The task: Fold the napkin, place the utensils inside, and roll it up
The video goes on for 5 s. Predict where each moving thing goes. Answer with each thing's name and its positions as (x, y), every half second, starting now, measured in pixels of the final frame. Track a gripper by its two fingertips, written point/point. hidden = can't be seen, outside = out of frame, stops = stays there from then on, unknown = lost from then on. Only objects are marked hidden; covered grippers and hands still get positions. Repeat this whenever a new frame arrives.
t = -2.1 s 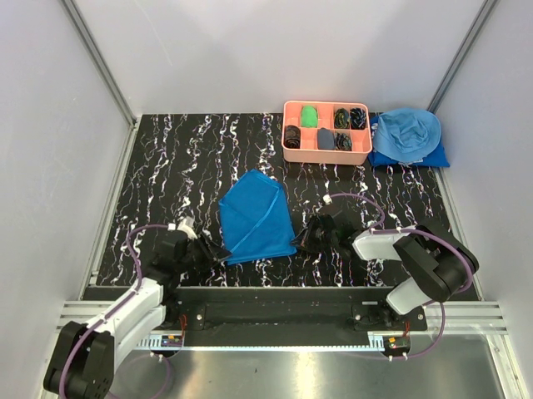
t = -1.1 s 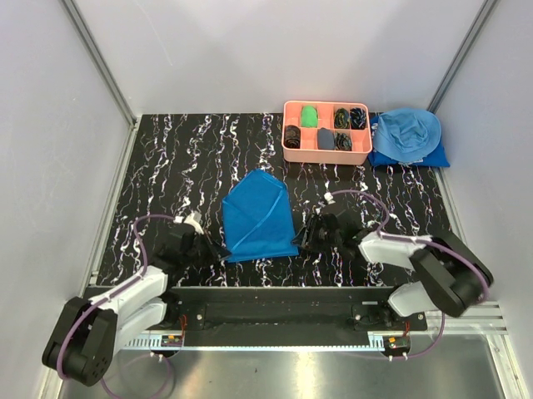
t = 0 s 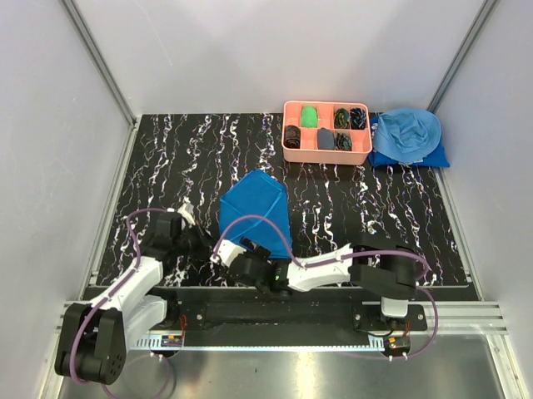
robot's left gripper: (224, 246)/(224, 246) (223, 247)/(223, 247) (219, 246)/(227, 241) (207, 240)/(222, 232) (212, 251)/(229, 245) (216, 253)/(230, 246) (222, 255)/(230, 250) (227, 255)/(227, 255) (226, 253)/(226, 253) stops
robot's right gripper: (239, 268)/(252, 248) (240, 256)/(244, 249) (239, 253)/(239, 253) (242, 258)/(242, 258) (242, 259)/(242, 259) (242, 258)/(242, 258) (242, 257)/(242, 257) (242, 257)/(242, 257) (249, 255)/(259, 245) (240, 266)/(251, 240) (239, 271)/(250, 244)

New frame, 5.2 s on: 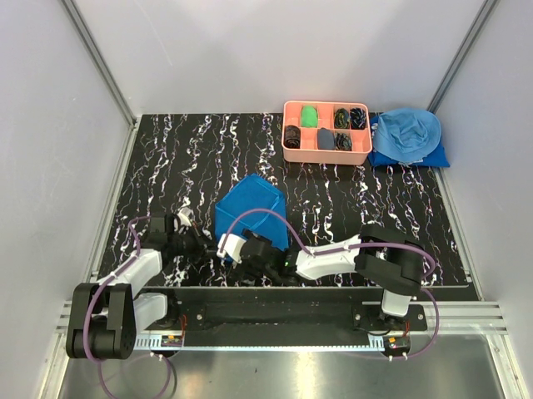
robot's left gripper: (225, 250)/(225, 250) (226, 250)/(226, 250) (223, 246)/(228, 241) (208, 241)/(222, 231) (213, 244)/(228, 239) (220, 244)/(236, 242) (225, 244)/(234, 244) (228, 244)/(228, 244) stops
robot's right gripper: (240, 270)/(251, 244) (247, 253)/(252, 245) (249, 253)/(249, 253) (250, 259)/(250, 259) (248, 263)/(248, 263) (249, 261)/(249, 261) (249, 259)/(249, 259) (248, 252)/(252, 253) (255, 234)/(263, 228) (253, 278)/(263, 269) (260, 265)/(271, 257)

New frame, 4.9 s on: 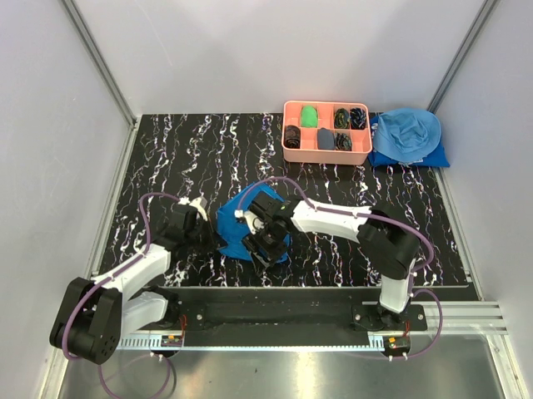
robot's left gripper: (226, 244)/(226, 244) (226, 244)/(226, 244) (226, 245)/(226, 245) (226, 246)/(226, 246) (226, 245)/(226, 245) (226, 245)/(226, 245) (224, 246)/(226, 245) (214, 246)/(227, 241) (220, 248)/(224, 246) (224, 245)/(224, 245) (224, 245)/(224, 245)
robot's right gripper: (258, 274)/(270, 265) (267, 258)/(278, 251) (265, 252)/(277, 243) (249, 252)/(257, 241) (249, 255)/(252, 250) (249, 251)/(249, 251) (250, 248)/(250, 248) (249, 249)/(249, 249) (248, 249)/(248, 249) (245, 249)/(253, 235) (241, 264)/(247, 242)

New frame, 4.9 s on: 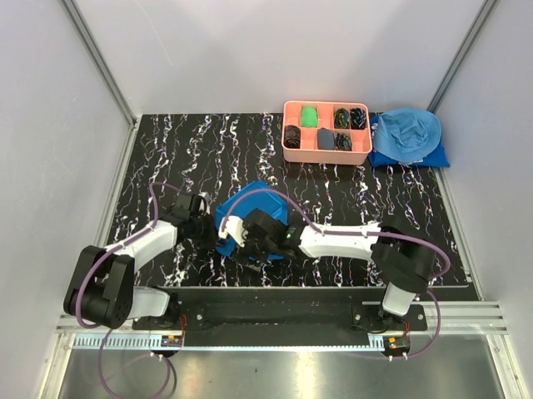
blue cloth napkin: (252, 223) (252, 224) (250, 226) (248, 233) (247, 237) (248, 240) stops
robot's left gripper: (224, 244)/(224, 244) (225, 247)/(225, 247) (225, 248)/(225, 248) (220, 244)/(229, 241) (209, 252)/(225, 245) (207, 251)/(223, 241) (210, 250)/(227, 240) (214, 256)/(224, 250) (215, 260)/(221, 256) (219, 256)/(219, 256) (219, 251)/(219, 251)
robot's right gripper: (244, 264)/(250, 243) (236, 262)/(242, 240) (235, 260)/(240, 244) (236, 257)/(238, 252) (234, 264)/(236, 260) (236, 266)/(238, 262) (238, 266)/(240, 263) (239, 266)/(240, 264) (239, 266)/(241, 264) (242, 262)/(250, 253) (242, 294)/(250, 281)

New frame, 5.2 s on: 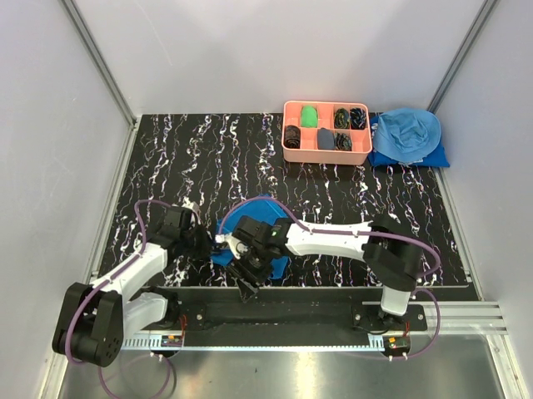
robot's left gripper: (220, 251)/(220, 251) (220, 251)/(220, 251) (220, 252)/(220, 252) (221, 252)/(221, 252) (222, 249)/(222, 249) (223, 247)/(223, 247) (224, 247)/(224, 247) (224, 247)/(224, 247) (221, 246)/(227, 244) (206, 241)/(220, 234) (217, 244)/(229, 240)
robot's right gripper: (244, 300)/(254, 288) (257, 277)/(269, 269) (263, 276)/(275, 268) (265, 274)/(279, 267) (265, 268)/(278, 258) (245, 273)/(255, 256) (244, 274)/(252, 257) (242, 267)/(248, 253) (241, 265)/(243, 261) (241, 271)/(242, 269) (244, 272)/(245, 272)

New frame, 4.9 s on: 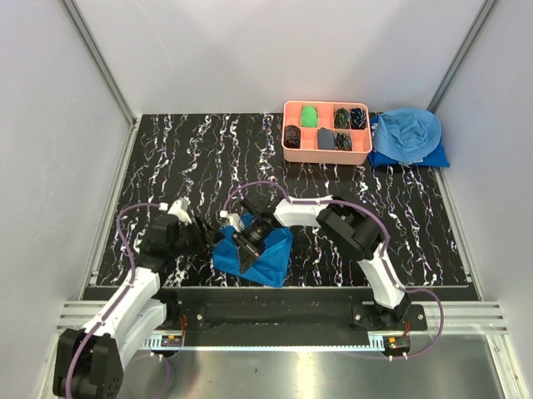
blue cloth napkin: (253, 249) (255, 247) (255, 246) (252, 241) (249, 239) stops
robot's left gripper: (212, 241)/(224, 236) (222, 250)/(233, 248) (224, 252)/(230, 250) (225, 256)/(225, 256) (222, 256)/(222, 256) (222, 255)/(222, 255) (223, 255)/(223, 255) (221, 254)/(221, 254) stops
robot's right gripper: (242, 273)/(243, 272) (244, 270)/(245, 270) (244, 268)/(245, 268) (241, 259)/(247, 262) (267, 254)/(276, 246) (265, 264)/(273, 250) (270, 268)/(275, 258) (269, 264)/(271, 261) (265, 265)/(272, 261) (254, 255)/(264, 235) (241, 273)/(246, 249)

